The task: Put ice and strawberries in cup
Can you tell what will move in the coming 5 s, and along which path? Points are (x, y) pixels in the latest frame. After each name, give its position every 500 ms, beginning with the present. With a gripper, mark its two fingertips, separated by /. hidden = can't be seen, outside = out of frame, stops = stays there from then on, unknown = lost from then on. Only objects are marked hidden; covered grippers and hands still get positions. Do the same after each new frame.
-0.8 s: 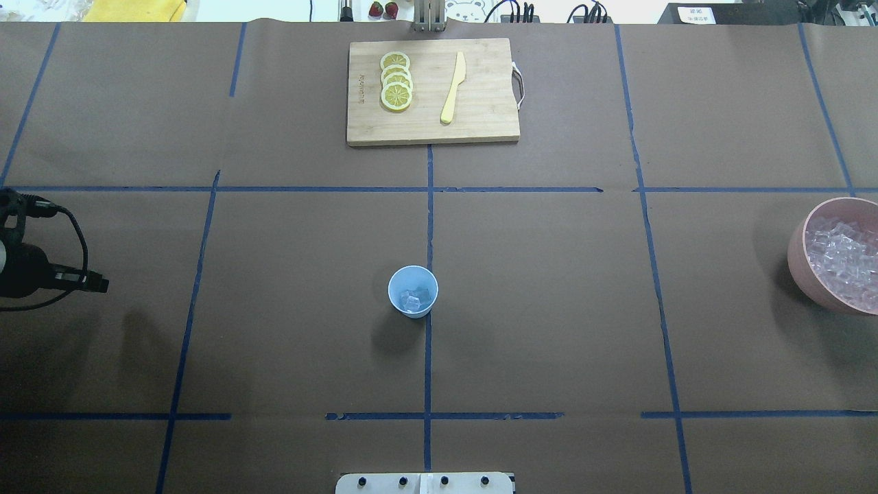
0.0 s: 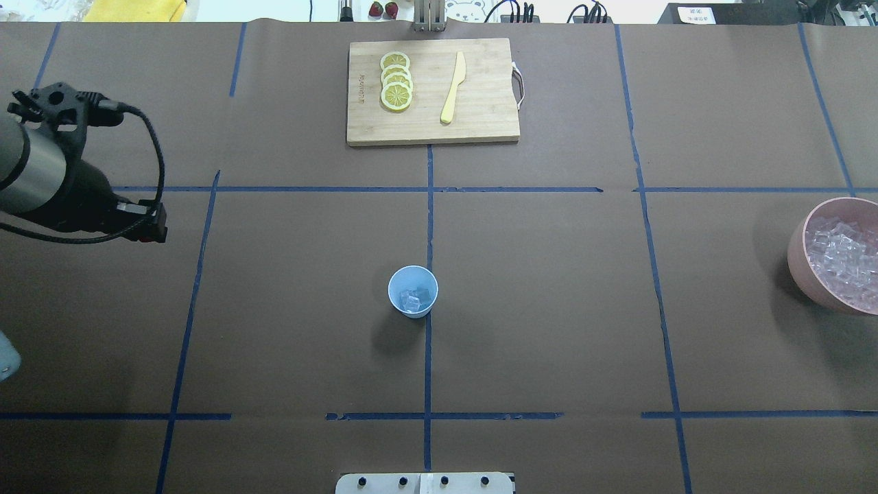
red strawberry: hidden hidden (364, 253) hidden (418, 288) (414, 288) stops
robot gripper: (110, 218)/(129, 218) (232, 235)/(253, 235) (353, 252)/(375, 252) (401, 271)/(423, 271) (405, 283)/(430, 283) (371, 280)/(403, 280) (271, 235)/(308, 237) outside outside outside outside

